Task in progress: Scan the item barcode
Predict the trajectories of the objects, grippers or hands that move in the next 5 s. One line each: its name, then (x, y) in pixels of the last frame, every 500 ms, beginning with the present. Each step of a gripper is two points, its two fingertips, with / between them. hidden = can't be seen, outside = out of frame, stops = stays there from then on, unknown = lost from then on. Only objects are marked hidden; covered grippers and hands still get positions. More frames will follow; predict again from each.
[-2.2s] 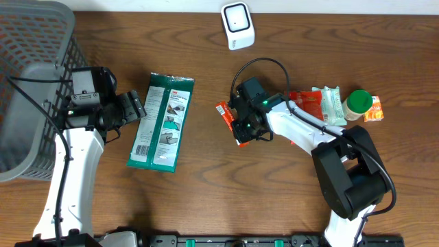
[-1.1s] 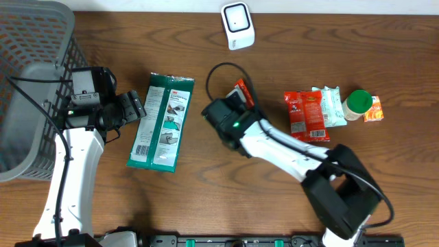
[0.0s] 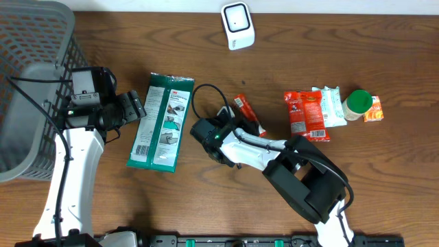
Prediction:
robot's right gripper: (251, 131)/(255, 126) (234, 130)/(241, 124) (253, 125)/(260, 122) (256, 127)/(262, 125) (257, 127)/(261, 126) (261, 127)/(261, 127) (266, 121)/(266, 121) (262, 128)/(262, 128) (253, 134)/(257, 129) (234, 141)/(242, 133) (250, 124)/(262, 117)

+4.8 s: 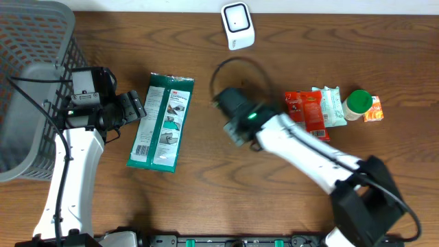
red stick sachet: hidden (246, 120) (246, 119) (250, 104) (261, 50) (253, 24) (236, 17) (241, 17) (247, 20) (277, 30) hidden
robot's right gripper: (236, 130)/(247, 122) (250, 128)/(260, 123) (252, 132)/(256, 130) (257, 122)/(257, 122) (274, 66)/(274, 66) (248, 34)/(248, 34) (241, 39)/(241, 39) (245, 34)/(245, 34) (245, 39)/(245, 39) (268, 49)/(268, 49) (298, 68)/(298, 68)

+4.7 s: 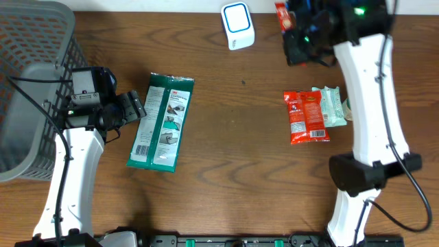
red stick sachet: (289, 34) hidden hidden hidden hidden hidden hidden (332, 114) (332, 114) hidden hidden
robot's left gripper: (113, 115)/(140, 104) (113, 115)/(140, 104) (113, 115)/(140, 104) (113, 115)/(140, 104) (113, 115)/(140, 104) (113, 115)/(140, 104) (113, 115)/(140, 104) (112, 110)/(139, 100) (129, 117)/(130, 117) (137, 120)/(138, 120) (147, 128)/(148, 127)
robot's right gripper: (292, 53)/(292, 53) (306, 90)/(306, 90) (314, 122)/(314, 122) (329, 122)/(329, 122) (319, 124)/(334, 123) (317, 123)/(337, 121) (281, 106)/(308, 107) (259, 108)/(286, 107) (250, 110)/(278, 107) (248, 107)/(275, 104) (246, 109)/(272, 109)

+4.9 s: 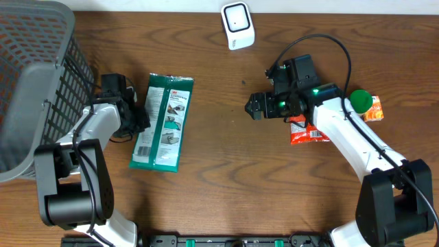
green and white 3M pouch: (163, 122) (180, 124) (198, 127) (209, 128) (215, 129) (219, 130) (219, 129) (218, 129) (218, 129) (219, 129) (225, 125)
robot's left gripper: (141, 126)/(142, 126) (163, 128)/(164, 127) (178, 130)/(181, 130) (191, 134)/(194, 134) (198, 136)/(201, 136) (198, 136)/(201, 136) (198, 135)/(201, 135) (198, 135)/(201, 135) (187, 122)/(197, 121) (127, 111)/(148, 105) (115, 114)/(142, 105)
robot's right gripper: (246, 108)/(273, 107) (242, 112)/(266, 114) (232, 121)/(255, 124) (230, 132)/(248, 136) (226, 137)/(243, 140) (221, 137)/(235, 140) (218, 139)/(225, 140) (217, 140)/(221, 140) (219, 142)/(219, 141) (220, 142)/(220, 142) (225, 136)/(225, 136)

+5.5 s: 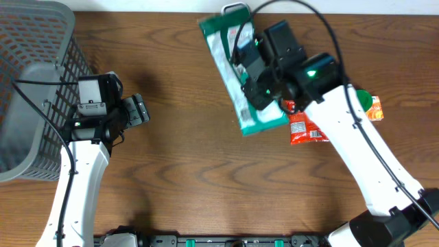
green and white 3M pouch: (244, 71) (223, 7) (214, 11) (211, 1) (204, 11) (205, 13) (207, 14) (222, 18) (241, 21) (248, 72) (249, 107)
robot's right gripper: (250, 84)/(250, 84) (245, 35)/(245, 35) (212, 7)/(212, 7) outside (217, 15)/(217, 15) (218, 27)/(218, 27) (219, 26)/(219, 26) (219, 20)/(219, 20) (235, 11)/(235, 11) (259, 87)/(259, 87) (252, 113)/(261, 112)

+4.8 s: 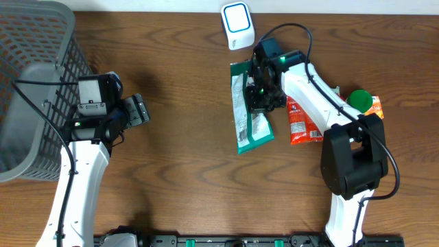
green and white 3M pouch: (251, 106) (246, 108) (246, 108) (250, 108) (253, 111) (256, 112) (260, 111) (263, 111) stops
robot's right gripper: (252, 111)/(252, 111) (251, 114)/(271, 112) (251, 110)/(251, 110) (253, 122)/(253, 122) (258, 121)/(258, 121) (247, 96)/(247, 96) (264, 102)/(264, 102) (257, 98)/(261, 97) (245, 95)/(275, 86) stops

